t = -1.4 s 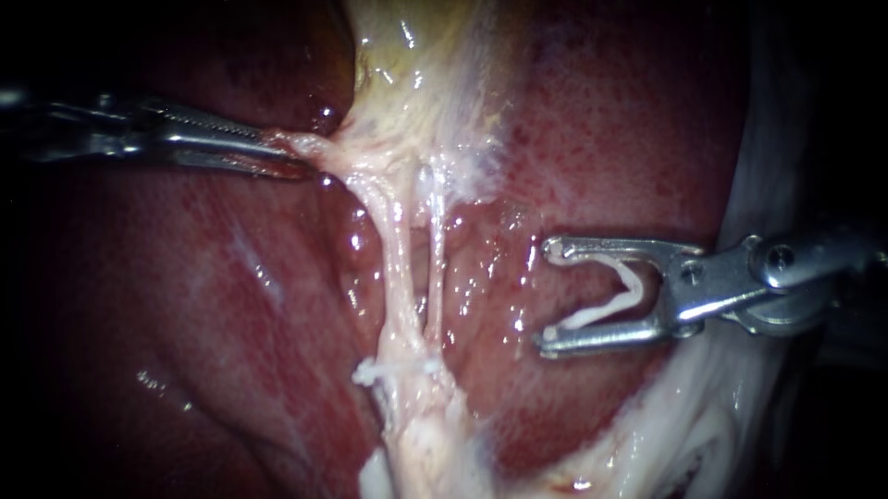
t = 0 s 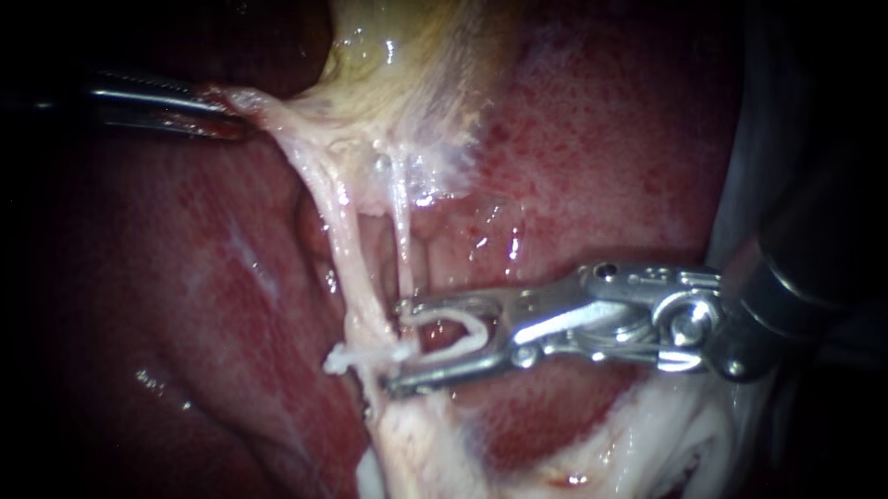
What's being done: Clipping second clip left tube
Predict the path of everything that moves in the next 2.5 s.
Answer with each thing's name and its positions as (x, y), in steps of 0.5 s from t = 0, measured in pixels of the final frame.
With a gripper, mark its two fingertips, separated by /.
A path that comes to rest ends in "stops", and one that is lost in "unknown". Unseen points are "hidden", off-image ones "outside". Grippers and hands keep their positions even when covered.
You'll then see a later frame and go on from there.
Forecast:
white surgical clip: (440, 340) (410, 345) (381, 351) (354, 358) (339, 364) (339, 365)
white surgical clip: (366, 356) (366, 358) (365, 360) (355, 373) (349, 386) (351, 391)
right gripper: (390, 308)/(384, 388) (365, 318)/(357, 389) (341, 328)/(329, 389) (308, 337)/(302, 399) (287, 351)/(286, 396) (286, 363)/(287, 381)

